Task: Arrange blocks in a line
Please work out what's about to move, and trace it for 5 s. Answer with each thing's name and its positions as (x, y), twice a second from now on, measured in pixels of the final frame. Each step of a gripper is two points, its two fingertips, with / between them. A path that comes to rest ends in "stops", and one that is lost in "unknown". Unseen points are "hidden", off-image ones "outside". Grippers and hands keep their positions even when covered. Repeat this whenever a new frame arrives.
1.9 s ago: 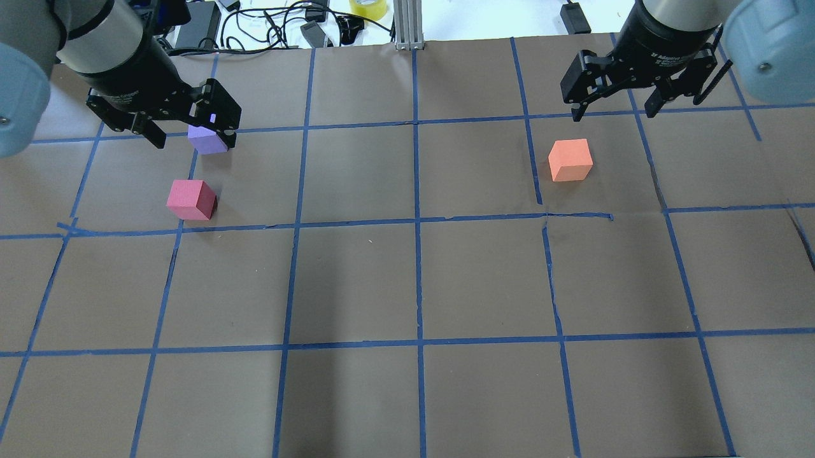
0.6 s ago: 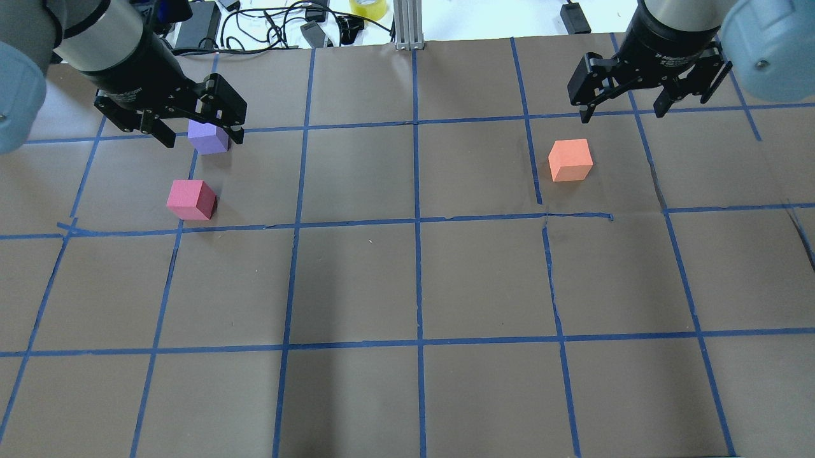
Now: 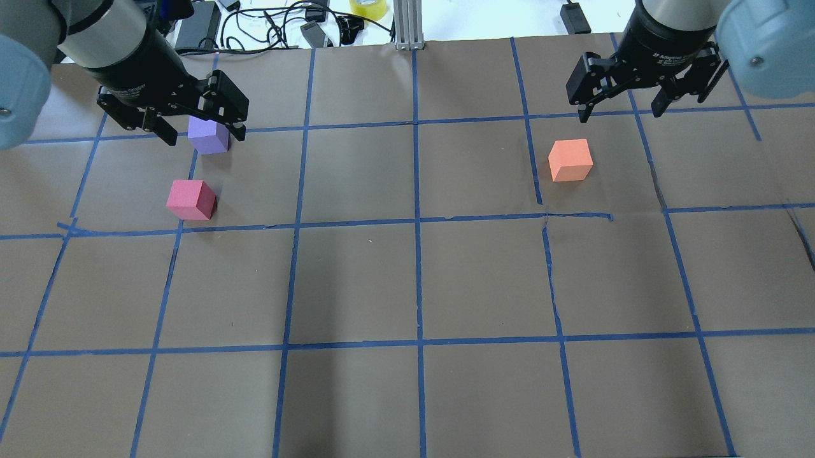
orange block: (570, 160) (570, 160) (570, 160) (570, 160) (570, 160) (570, 160) (570, 160) (570, 159) (568, 154) (534, 145) (480, 146)
robot's left gripper: (179, 141)/(242, 136) (180, 140)/(242, 135) (176, 132)/(238, 127) (185, 145)/(245, 139) (189, 152)/(248, 147) (190, 154)/(249, 149) (190, 153)/(249, 148) (189, 150)/(248, 145) (185, 149)/(245, 145) (180, 147)/(241, 143) (188, 146)/(250, 142)
robot's right gripper: (585, 115)/(652, 111) (573, 103)/(632, 99) (558, 117)/(607, 111) (552, 139)/(597, 132) (559, 151)/(602, 144) (555, 156)/(597, 151) (554, 157)/(593, 154) (557, 157)/(585, 155) (558, 152)/(584, 150) (527, 141)/(553, 139) (458, 141)/(484, 141)

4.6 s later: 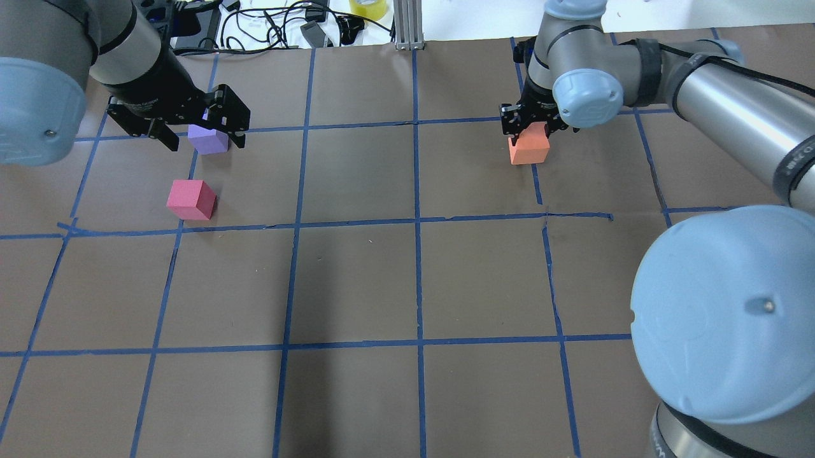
orange block: (528, 144) (472, 146) (416, 148) (388, 152) (386, 159) stops
robot's left gripper: (181, 147)/(241, 143) (188, 146)/(250, 142) (184, 145)/(248, 143) (180, 149)/(245, 148) (180, 149)/(245, 148) (181, 149)/(245, 148) (182, 149)/(247, 147) (221, 131)/(280, 125) (289, 132)/(342, 122) (321, 139)/(367, 123) (348, 144)/(391, 130)
robot's right gripper: (518, 140)/(544, 138) (447, 143)/(473, 143) (390, 143)/(416, 144) (374, 149)/(400, 150) (375, 157)/(401, 158) (368, 153)/(410, 155) (389, 130)/(437, 132) (450, 109)/(506, 111) (507, 116)/(572, 119) (525, 105)/(595, 109) (547, 114)/(620, 115)

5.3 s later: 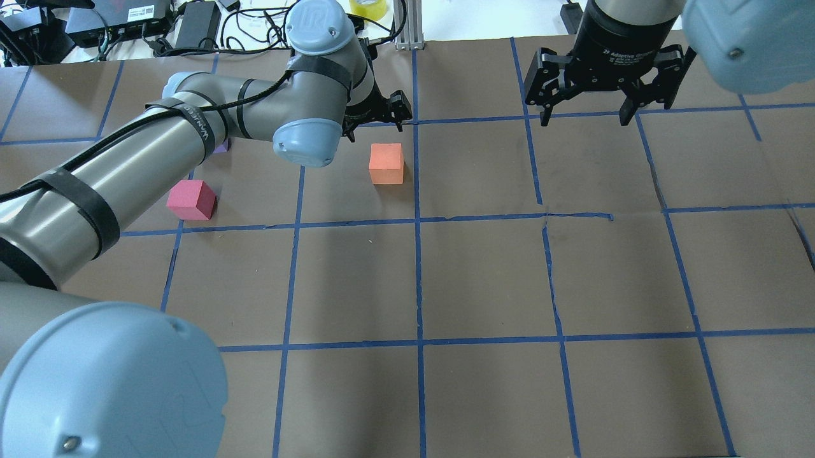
orange block: (387, 163) (387, 163) (387, 163) (388, 162) (381, 158) (314, 140) (243, 133) (213, 146) (205, 147) (202, 147) (197, 150)
robot's left gripper: (355, 138)/(398, 127) (370, 149)/(412, 143) (364, 154)/(406, 149) (366, 158)/(402, 154) (373, 154)/(396, 150) (308, 136)/(331, 131) (233, 126)/(256, 123) (201, 140)/(223, 139) (193, 146)/(214, 146) (190, 140)/(211, 141) (184, 143)/(205, 144)

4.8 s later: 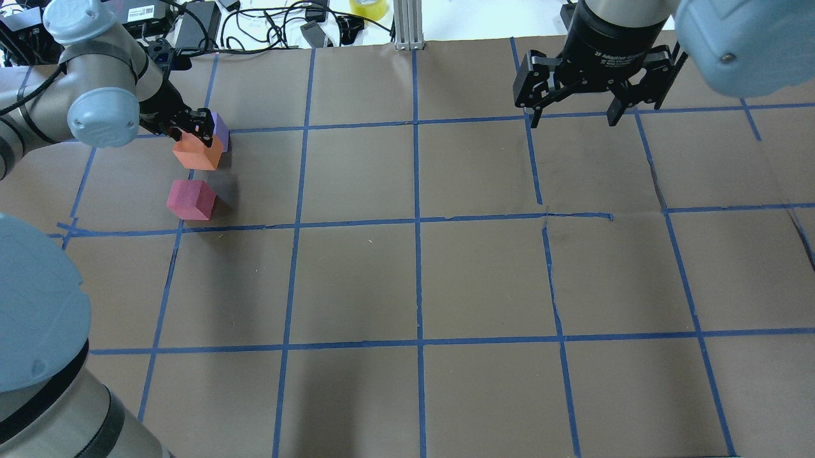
orange block: (199, 148) (193, 155) (192, 163) (197, 171) stops
robot's left gripper: (187, 142)/(208, 143) (177, 150)/(198, 149) (183, 160)/(203, 158) (185, 164)/(205, 163) (169, 159)/(210, 158) (164, 142)/(207, 142) (183, 128)/(234, 130) (204, 128)/(264, 130) stops

